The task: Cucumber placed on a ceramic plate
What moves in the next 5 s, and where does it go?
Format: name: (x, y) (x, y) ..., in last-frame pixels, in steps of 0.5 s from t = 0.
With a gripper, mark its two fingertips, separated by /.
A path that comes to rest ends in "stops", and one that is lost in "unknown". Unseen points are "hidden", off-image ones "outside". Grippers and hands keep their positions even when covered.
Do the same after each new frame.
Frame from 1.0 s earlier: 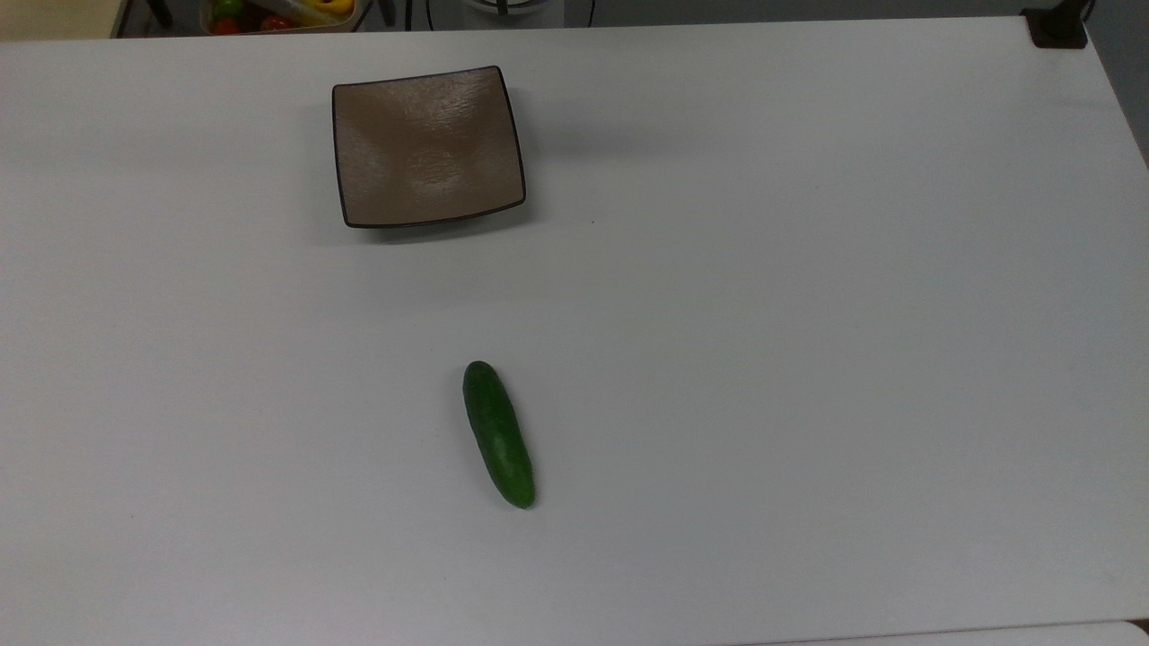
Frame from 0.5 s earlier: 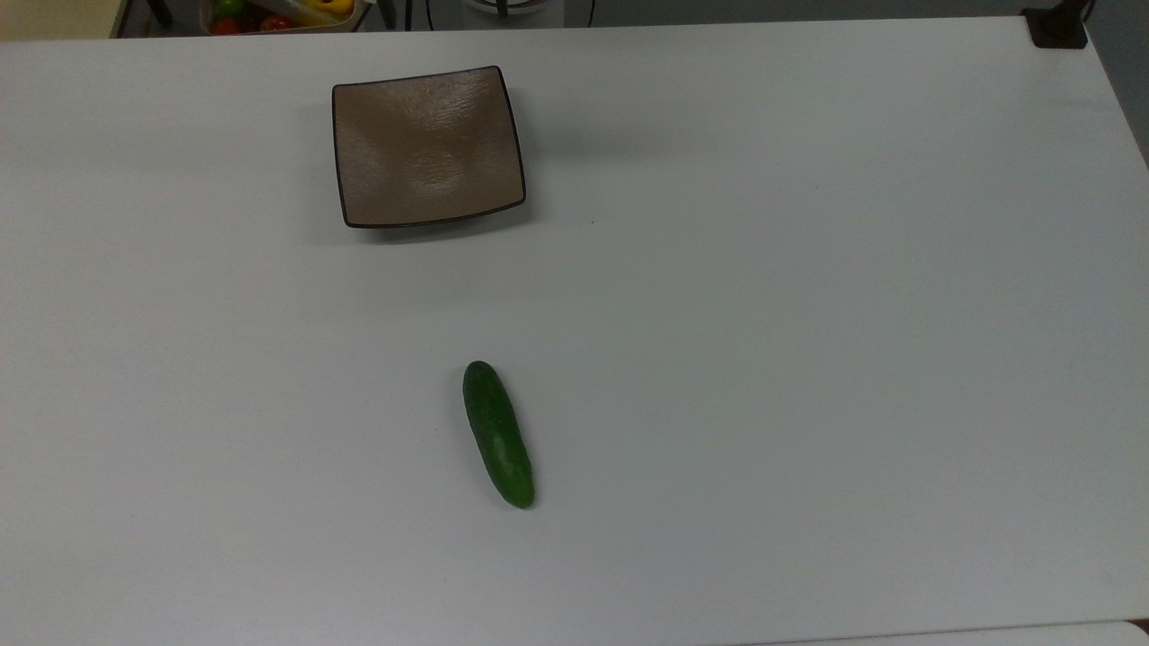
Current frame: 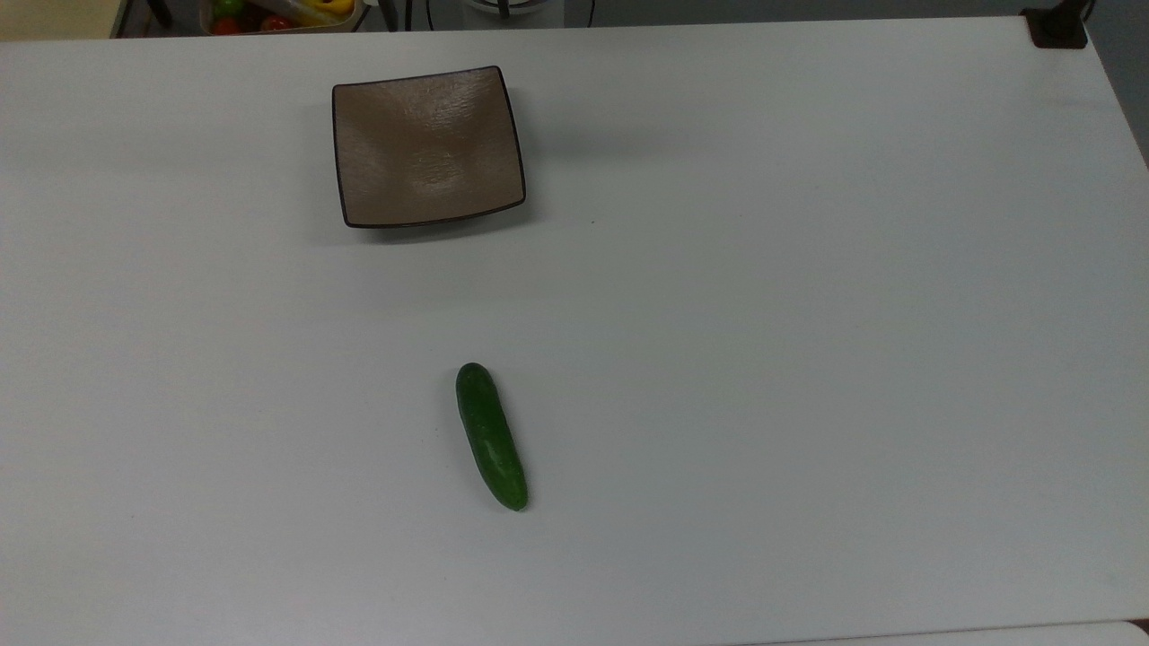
green cucumber: (492, 436) (498, 434) (492, 436) (492, 436) (492, 436) (492, 436) (492, 437) (491, 439) (474, 402) (452, 243) (447, 121)
black two-finger gripper: (393, 29)/(505, 14) (399, 75)/(507, 50) (390, 182)/(499, 162) (393, 302)/(498, 291) (422, 382)/(518, 374) (446, 429)/(535, 424) (462, 440)/(520, 436) (467, 439)/(513, 436) (449, 399)/(501, 399) (425, 241)/(481, 242) (422, 113)/(476, 111)

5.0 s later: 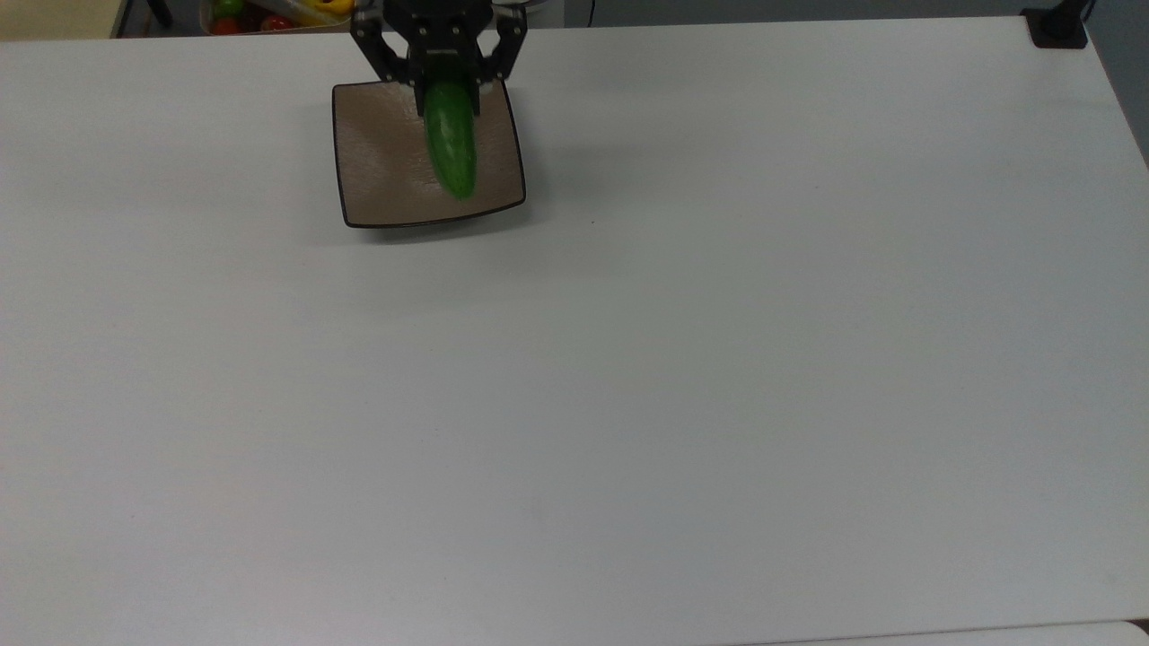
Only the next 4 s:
green cucumber: (447, 122) (449, 96) (450, 124) (445, 131) (420, 137) stops
black two-finger gripper: (422, 115)/(476, 113) (426, 87)/(472, 82) (427, 119)/(470, 113) (423, 126)/(466, 120) (400, 120)/(470, 115) (369, 72)/(463, 69) outside (413, 13)/(524, 18) (410, 53)/(523, 55)

